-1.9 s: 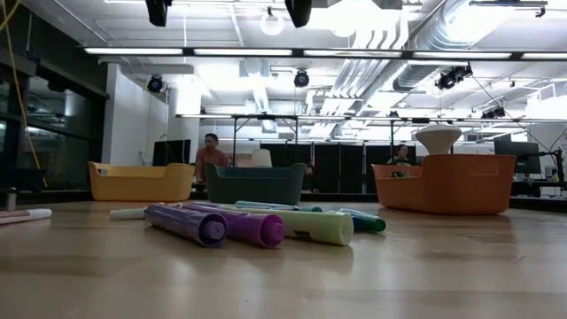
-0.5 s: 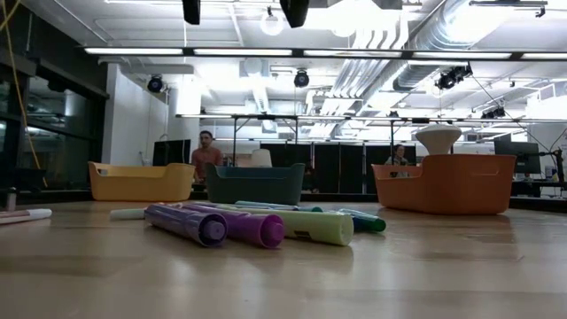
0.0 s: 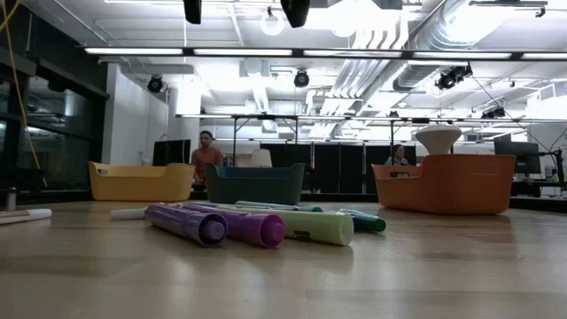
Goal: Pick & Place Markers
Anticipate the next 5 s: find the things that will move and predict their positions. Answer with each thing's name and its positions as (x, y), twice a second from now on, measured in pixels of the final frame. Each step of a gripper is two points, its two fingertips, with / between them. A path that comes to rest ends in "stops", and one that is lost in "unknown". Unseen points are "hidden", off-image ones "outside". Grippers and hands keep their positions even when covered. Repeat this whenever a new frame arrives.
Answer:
yellow highlighter: hidden hidden hidden (251, 48) (243, 98) (247, 134) (252, 149) (250, 163) hidden hidden hidden
robot's left gripper: outside outside outside (273, 37)/(275, 34) (261, 105)/(262, 103) (255, 151)/(255, 151) (266, 163)/(266, 163) (261, 168)/(261, 168) (250, 170)/(250, 170) (240, 150)/(241, 149) (245, 83)/(246, 79)
robot's right gripper: outside outside (310, 13)/(314, 32) (352, 28)/(358, 42) (353, 39)/(363, 49) (354, 41)/(365, 50) (355, 42)/(366, 51) (358, 45)/(369, 53) (358, 45)/(369, 54) (359, 44)/(370, 55) (348, 81)/(362, 91)

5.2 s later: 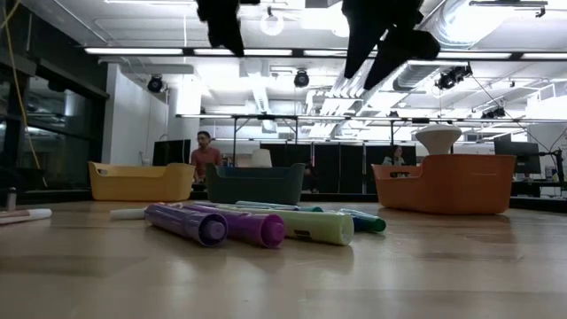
light blue highlighter: (359, 216) (359, 216) (359, 216) (359, 216) (361, 216) (365, 217) (369, 217) (378, 218) (374, 181) (333, 88) hidden
robot's left gripper: (241, 56)/(240, 51) (191, 33)/(191, 24) (161, 8)/outside outside (152, 0)/outside outside outside outside outside outside outside
robot's right gripper: (348, 95)/(365, 104) (364, 135)/(385, 142) (356, 203)/(381, 206) (352, 213)/(379, 216) (350, 231)/(377, 232) (369, 251)/(390, 247) (386, 262)/(398, 257) (405, 263)/(407, 262) (386, 203)/(388, 203) (342, 111)/(344, 112) (291, 18)/(292, 20)

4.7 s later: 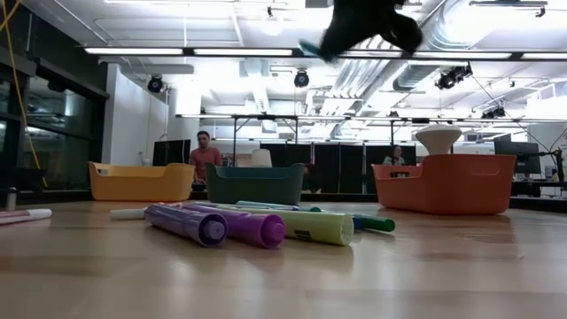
light blue highlighter: (317, 51) hidden hidden hidden hidden hidden hidden hidden hidden (252, 61) (244, 112)
robot's left gripper: outside outside outside outside outside outside outside outside outside (262, 67)/(263, 64) (252, 119)/(253, 117)
robot's right gripper: (319, 71)/(321, 72) outside outside outside outside outside outside outside outside/(353, 15) (351, 7)/(361, 25) (352, 15)/(365, 30)

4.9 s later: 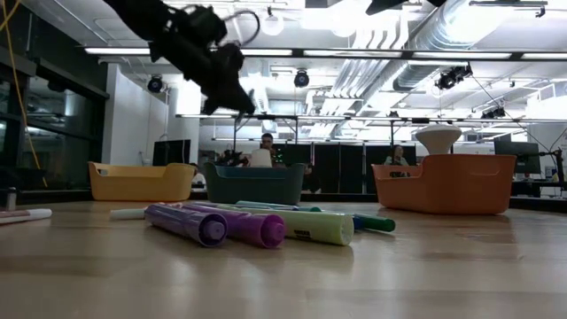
light blue highlighter: (245, 107) (241, 133) (237, 159) (234, 166) (231, 170) hidden hidden hidden hidden hidden hidden
robot's left gripper: (253, 112)/(254, 110) (251, 141)/(252, 140) (243, 165)/(242, 165) (238, 166)/(237, 166) (239, 166)/(238, 166) (235, 151)/(234, 150) (238, 81)/(237, 78) (216, 34)/(215, 30) (180, 26)/(178, 19) (140, 3)/outside (131, 3)/outside
robot's right gripper: (353, 14)/(365, 30) (350, 22)/(363, 35) (351, 24)/(365, 38) (351, 24)/(365, 38) (351, 24)/(365, 38) (351, 23)/(365, 38) (351, 25)/(365, 42) (343, 79)/(361, 95) (361, 162)/(383, 170) (359, 207)/(385, 212) (347, 234)/(374, 236)

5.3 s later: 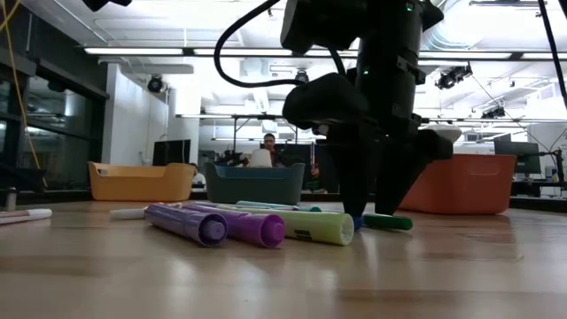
green-capped marker: (363, 219) (366, 219) (378, 218) (364, 197) (337, 133) hidden hidden hidden hidden hidden hidden
robot's left gripper: (131, 3)/outside (131, 3)/outside outside outside outside outside outside outside outside outside outside
robot's right gripper: (349, 250)/(376, 249) (360, 262)/(381, 260) (375, 262)/(377, 261) (359, 225)/(362, 225) (331, 154)/(333, 155) (317, 52)/(319, 54) outside outside outside stops

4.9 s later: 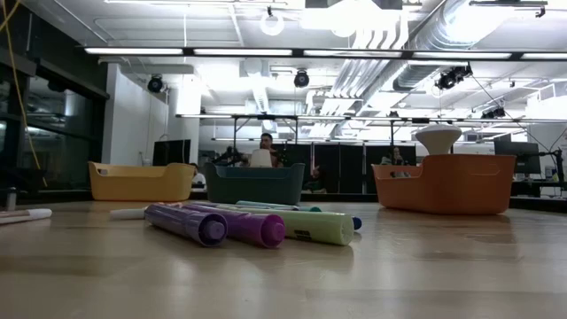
green-capped marker: hidden hidden hidden (243, 39) (195, 99) (170, 129) (144, 143) (136, 159) hidden hidden hidden
robot's left gripper: outside outside outside (249, 40)/(250, 38) (204, 105)/(205, 104) (178, 137)/(180, 137) (155, 147)/(156, 148) (145, 168)/(145, 169) (147, 176)/(145, 178) (162, 167)/(161, 169) (177, 113)/(178, 113)
robot's right gripper: outside outside outside outside/(371, 10) outside/(372, 12) (366, 4)/(376, 18) (370, 9)/(379, 22) stops

